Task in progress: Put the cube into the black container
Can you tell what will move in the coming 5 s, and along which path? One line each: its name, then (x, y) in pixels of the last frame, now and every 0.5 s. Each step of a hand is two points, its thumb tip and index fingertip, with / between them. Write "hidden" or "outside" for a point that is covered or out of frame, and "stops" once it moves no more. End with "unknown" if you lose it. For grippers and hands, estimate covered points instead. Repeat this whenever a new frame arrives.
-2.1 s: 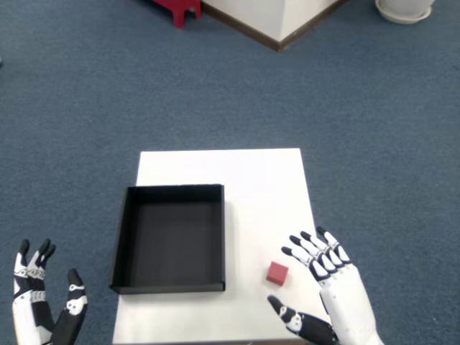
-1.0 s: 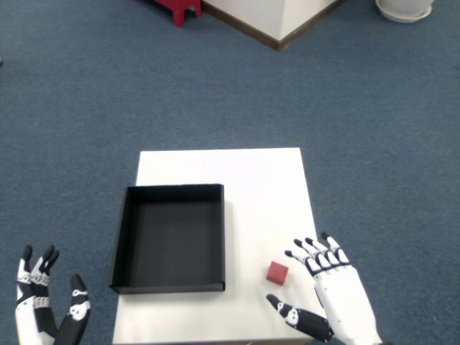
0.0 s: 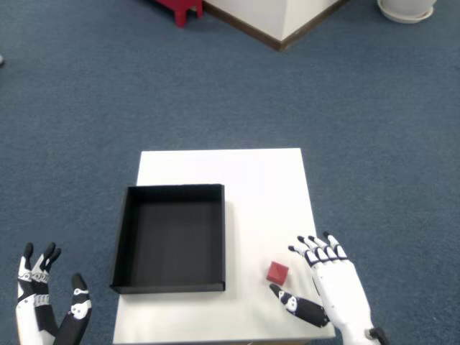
hand on the left: (76, 275)/(30, 244) (78, 271)/(32, 239) (80, 270)/(35, 237) (82, 270)/(37, 235) (84, 271)/(39, 236) (86, 272)/(41, 236) (89, 273)/(45, 235) (92, 274)/(49, 235) (95, 276)/(53, 235) stops
hand on the right: (271, 285)/(290, 247) (267, 281)/(285, 244) (268, 286)/(286, 252) (268, 291)/(286, 259) (267, 290)/(286, 260) (267, 288)/(286, 259) (268, 286)/(286, 260) (271, 285)/(287, 264) (274, 284)/(288, 267) stops

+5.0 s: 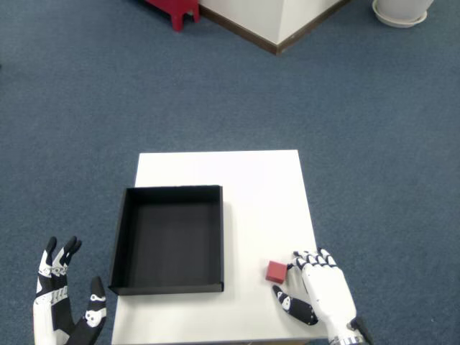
red cube: (276, 272) (276, 272) (276, 272) (276, 272) (276, 274) (275, 282) (276, 282) (279, 281) (282, 280) stops
hand on the left: (96, 277)/(53, 238) (96, 279)/(53, 239) (97, 279)/(54, 240) (95, 279)/(50, 240) (93, 281)/(47, 241) (92, 284)/(47, 245) (93, 286)/(49, 249) stops
hand on the right: (275, 286)/(287, 267) (273, 287)/(286, 263) (271, 287)/(285, 258) (262, 289)/(275, 259) (258, 292)/(271, 263) (257, 294)/(269, 269) (259, 292)/(268, 267) (264, 291)/(274, 266) (270, 291)/(279, 265) (274, 291)/(283, 264) (275, 291)/(285, 264)

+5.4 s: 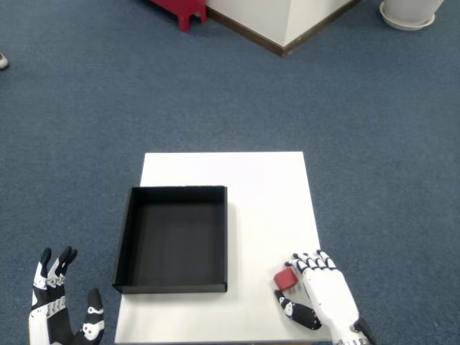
red cube: (285, 280) (286, 280) (286, 280) (286, 280) (286, 280) (284, 280) (283, 280) (282, 282) (276, 277) (267, 269) (256, 259)
hand on the left: (94, 290)/(47, 249) (96, 290)/(50, 249) (97, 290)/(53, 249) (98, 290)/(54, 248) (98, 289)/(54, 248) (98, 289)/(54, 248) (96, 289)/(52, 248) (93, 289)/(48, 249) (90, 288)/(43, 250) (86, 286)/(39, 249) (81, 285)/(34, 249)
hand on the right: (276, 291)/(286, 264) (277, 291)/(287, 265) (278, 292)/(288, 266) (278, 292)/(289, 267) (278, 292)/(290, 268) (278, 292)/(291, 270) (280, 292)/(291, 272) (280, 294)/(290, 273) (276, 290)/(282, 268) (269, 281)/(270, 259) (260, 272)/(257, 250)

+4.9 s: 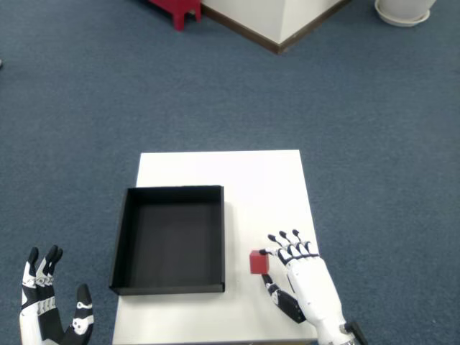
red cube: (259, 262) (241, 249) (216, 230) (194, 224) (172, 218) (169, 218) (171, 219) (172, 224) (172, 234) stops
hand on the left: (83, 285)/(35, 249) (76, 285)/(27, 251) (73, 285)/(22, 254) (65, 291)/(15, 260) (58, 296)/(8, 265) (58, 302)/(11, 268) (60, 307)/(16, 270) (59, 312)/(18, 272) (53, 319)/(17, 272) (44, 321)/(18, 271) (33, 323)/(18, 270)
hand on the right: (264, 275)/(260, 252) (246, 262)/(242, 239) (224, 244)/(218, 221) (202, 237)/(194, 214) (180, 230)/(170, 208) (177, 229)/(167, 207) (179, 229)/(169, 208) (177, 230)/(171, 206) (171, 231)/(174, 201) (217, 230)/(217, 201) (276, 229)/(271, 202)

